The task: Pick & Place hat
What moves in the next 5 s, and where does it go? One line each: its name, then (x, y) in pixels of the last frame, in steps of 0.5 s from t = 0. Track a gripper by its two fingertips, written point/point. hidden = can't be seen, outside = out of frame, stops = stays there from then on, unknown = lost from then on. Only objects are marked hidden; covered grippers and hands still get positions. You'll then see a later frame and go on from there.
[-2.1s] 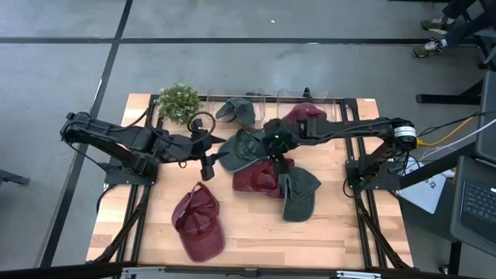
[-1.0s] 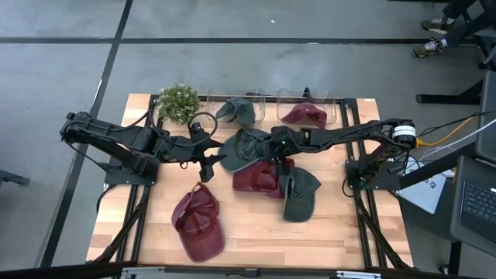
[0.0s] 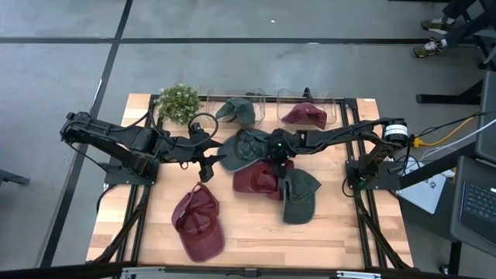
gray-green baseball cap: (243, 150) (241, 150) (240, 149) (236, 148) (235, 152) (233, 150) (226, 150) (219, 150) (215, 140) (222, 126) (228, 127)
robot's left gripper: (223, 145)/(226, 155) (219, 146)/(221, 156) (219, 142)/(220, 153) (220, 125)/(222, 136) (229, 131)/(229, 142) (230, 130)/(230, 131) (218, 130)/(218, 130) (212, 136)/(212, 136) (202, 123)/(202, 123) (207, 109)/(207, 109) (215, 116)/(216, 116)
robot's right gripper: (266, 160)/(266, 160) (249, 154)/(249, 154) (233, 136)/(233, 136) (228, 135)/(228, 135) (228, 133)/(228, 133) (229, 133)/(229, 133) (232, 126)/(231, 126) (232, 133)/(231, 127) (233, 136)/(236, 125) (234, 134)/(239, 125) (236, 128)/(242, 119)

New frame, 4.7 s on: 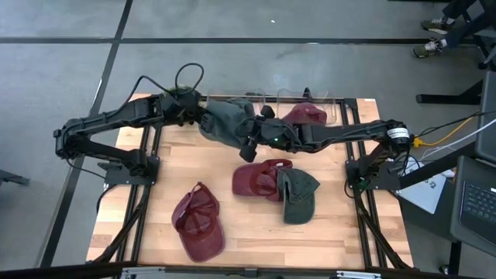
gray-green baseball cap: (226, 124) (229, 129) (229, 123) (230, 117) (231, 110) (230, 120) (230, 132) (228, 139) (233, 144) (242, 134) (243, 126)
robot's left gripper: (211, 111)/(212, 112) (216, 116)/(217, 116) (210, 109)/(211, 109) (215, 101)/(216, 101) (218, 104)/(219, 104) (222, 113)/(222, 114) (218, 123)/(218, 124) (214, 122)/(214, 123) (210, 122)/(210, 126) (206, 104)/(208, 118) (222, 110)/(224, 123)
robot's right gripper: (235, 133)/(241, 123) (233, 134)/(238, 126) (232, 129)/(237, 120) (233, 127)/(239, 117) (236, 115)/(243, 106) (238, 115)/(239, 114) (234, 128)/(234, 128) (231, 145)/(231, 145) (229, 138)/(229, 138) (235, 126)/(235, 126) (234, 107)/(234, 107)

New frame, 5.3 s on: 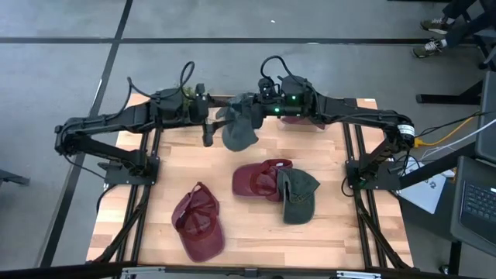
gray-green baseball cap: (241, 126) (244, 115) (241, 121) (222, 135) (219, 150) (216, 164) (217, 161) (215, 164) (212, 169) (216, 160) (215, 157)
robot's left gripper: (231, 105)/(233, 119) (235, 100)/(238, 114) (238, 105)/(240, 115) (226, 126)/(226, 127) (213, 148)/(213, 149) (221, 156)/(221, 157) (225, 148)/(225, 148) (221, 157)/(221, 157) (218, 159)/(218, 160) (223, 148)/(223, 148) (220, 150)/(220, 150)
robot's right gripper: (232, 106)/(233, 106) (231, 108)/(231, 107) (230, 107)/(230, 107) (231, 118)/(230, 112) (229, 144)/(227, 129) (226, 146)/(225, 132) (226, 152)/(224, 137) (226, 143)/(225, 129) (226, 140)/(226, 125) (230, 131)/(231, 117) (232, 144)/(230, 130)

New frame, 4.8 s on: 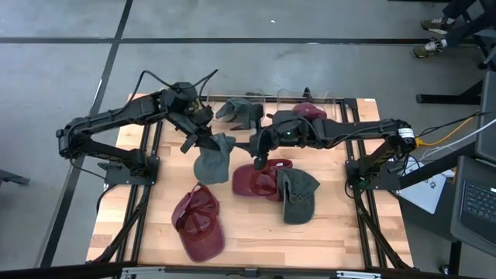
gray-green baseball cap: (214, 159) (218, 155) (216, 159) (218, 157) (219, 160) (217, 165) (215, 170) (217, 166) (229, 143) (242, 107) (244, 77)
robot's left gripper: (220, 150)/(220, 150) (223, 146)/(223, 146) (222, 149)/(222, 149) (224, 146)/(224, 146) (225, 149)/(225, 150) (223, 156)/(223, 156) (223, 161)/(222, 161) (224, 154)/(221, 159) (227, 123)/(225, 132) (224, 86)/(227, 96) (224, 85)/(227, 94)
robot's right gripper: (233, 143)/(231, 129) (231, 146)/(229, 132) (231, 144)/(230, 131) (229, 142)/(229, 128) (225, 146)/(223, 133) (224, 154)/(221, 141) (222, 150)/(222, 149) (228, 147)/(228, 147) (239, 126)/(239, 126) (243, 86)/(243, 86) (249, 57)/(249, 56)

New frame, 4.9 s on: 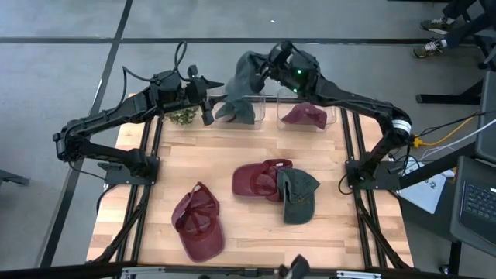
gray-green baseball cap: (245, 77) (238, 77) (236, 81) (234, 105) (236, 111) (236, 108) (236, 111) (236, 114) stops
robot's right gripper: (250, 55)/(251, 54) (243, 56)/(243, 55) (240, 65)/(240, 64) (242, 96)/(243, 95) (244, 107)/(244, 107) (241, 96)/(241, 96) (241, 105)/(241, 105) (243, 118)/(243, 117) (244, 118)/(245, 113) (242, 98)/(244, 89) (239, 98)/(239, 97)

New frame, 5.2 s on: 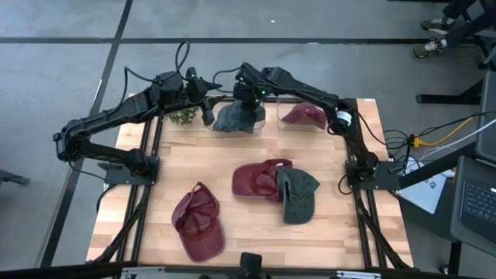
robot's left gripper: (222, 87)/(226, 96) (222, 87)/(226, 96) (222, 87)/(226, 96) (222, 87)/(226, 96) (221, 89)/(225, 98) (221, 90)/(225, 99) (223, 94)/(226, 103) (224, 111)/(226, 119) (223, 139)/(223, 147) stops
robot's right gripper: (243, 109)/(243, 109) (242, 123)/(242, 123) (244, 120)/(244, 118) (257, 121)/(257, 114) (271, 128)/(272, 120) (290, 134)/(293, 126) (294, 161)/(298, 155) (288, 174)/(294, 169) (285, 182)/(291, 177) (281, 185)/(288, 179) (284, 186)/(288, 183)

